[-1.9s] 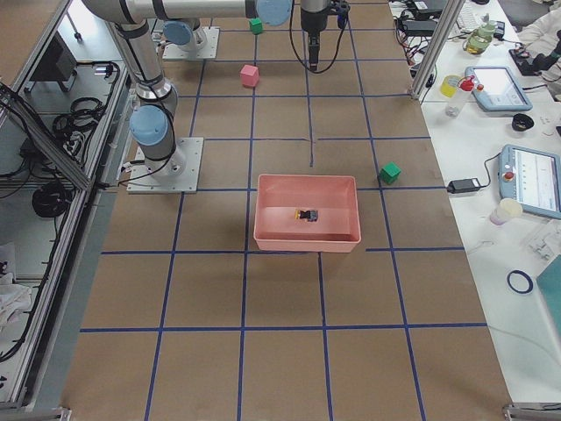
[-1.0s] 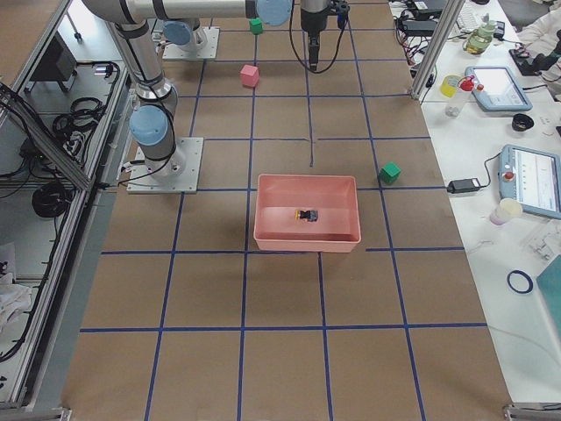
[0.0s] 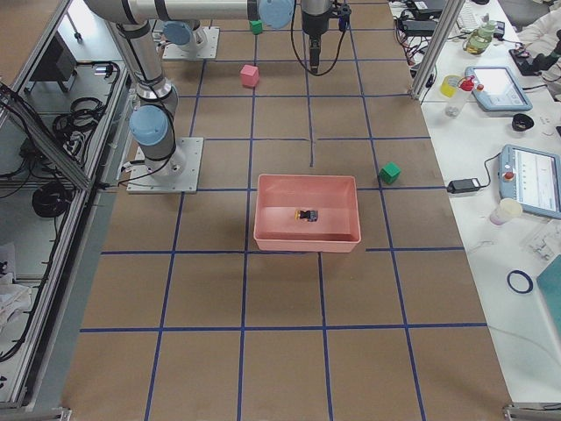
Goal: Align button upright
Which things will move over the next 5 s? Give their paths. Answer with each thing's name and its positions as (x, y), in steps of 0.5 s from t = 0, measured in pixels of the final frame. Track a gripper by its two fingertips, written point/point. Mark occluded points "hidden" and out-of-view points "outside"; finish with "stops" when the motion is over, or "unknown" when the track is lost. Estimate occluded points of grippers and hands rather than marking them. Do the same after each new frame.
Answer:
yellow-capped black push button: (307, 215) (307, 215) (307, 215) (307, 215) (307, 215) (307, 215) (307, 215) (307, 215) (307, 215) (309, 213) (317, 201)
robot's right gripper: (315, 55)/(314, 73) (319, 72)/(317, 90) (323, 117)/(317, 135) (324, 165)/(317, 185) (316, 186)/(309, 206) (315, 196)/(309, 217) (308, 201)/(304, 221) (303, 206)/(300, 226) (298, 214)/(296, 229) (299, 217)/(297, 227) (306, 204)/(304, 214)

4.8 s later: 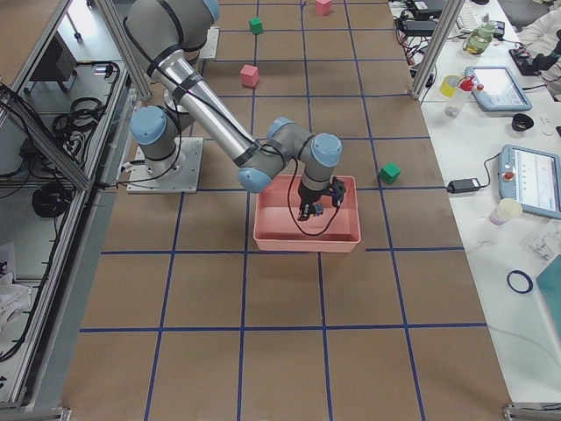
yellow-capped black push button: (312, 209) (327, 186) (343, 139) (338, 114) (333, 89) stops
robot's left gripper: outside outside outside outside outside outside outside outside outside (310, 5)/(311, 16) (311, 26)/(311, 37)
robot's right gripper: (303, 210)/(301, 220) (316, 191)/(316, 201) (333, 140)/(333, 149) (332, 98)/(330, 105) (328, 88)/(326, 95) (327, 86)/(325, 92) (325, 87)/(323, 94) (324, 77)/(321, 92) (324, 65)/(324, 81) (323, 62)/(323, 80) (313, 49)/(314, 68)

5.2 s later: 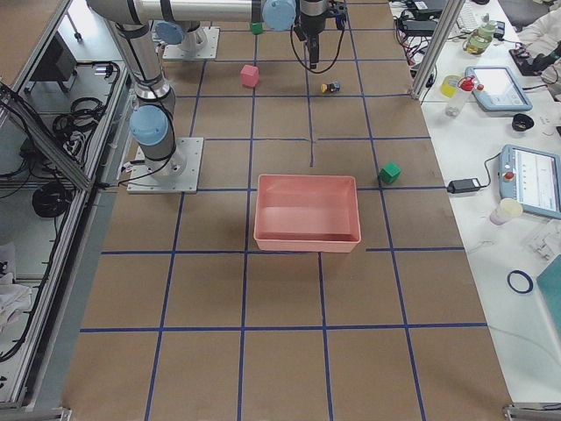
robot's left gripper: (311, 35)/(310, 46) (313, 48)/(312, 59) (314, 59)/(315, 69) (321, 69)/(322, 80) (323, 78)/(323, 88) (324, 81)/(325, 91) (326, 82)/(327, 91) (326, 84)/(327, 91) (328, 82)/(329, 86) (329, 78)/(330, 83) (328, 77)/(329, 81)

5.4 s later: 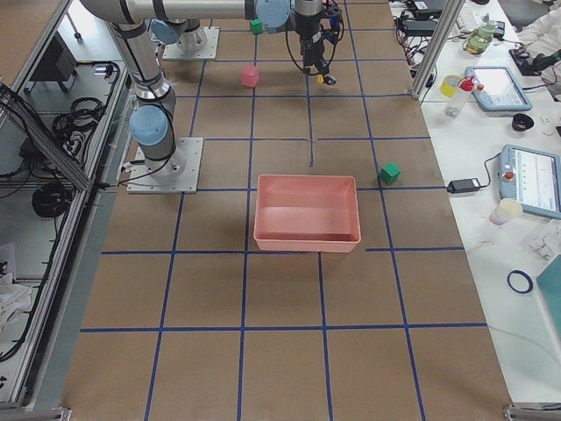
yellow-capped black push button: (327, 79) (324, 80) (321, 81) (319, 81) (317, 83) (314, 87) stops
robot's left gripper: (324, 77)/(327, 80) (320, 76)/(326, 76) (317, 79)/(324, 79) (316, 79)/(324, 79) (314, 82)/(321, 82) (310, 84)/(317, 85) (306, 84)/(319, 85) (309, 75)/(329, 75) (314, 60)/(332, 61) (319, 32)/(324, 43) outside/(321, 9)

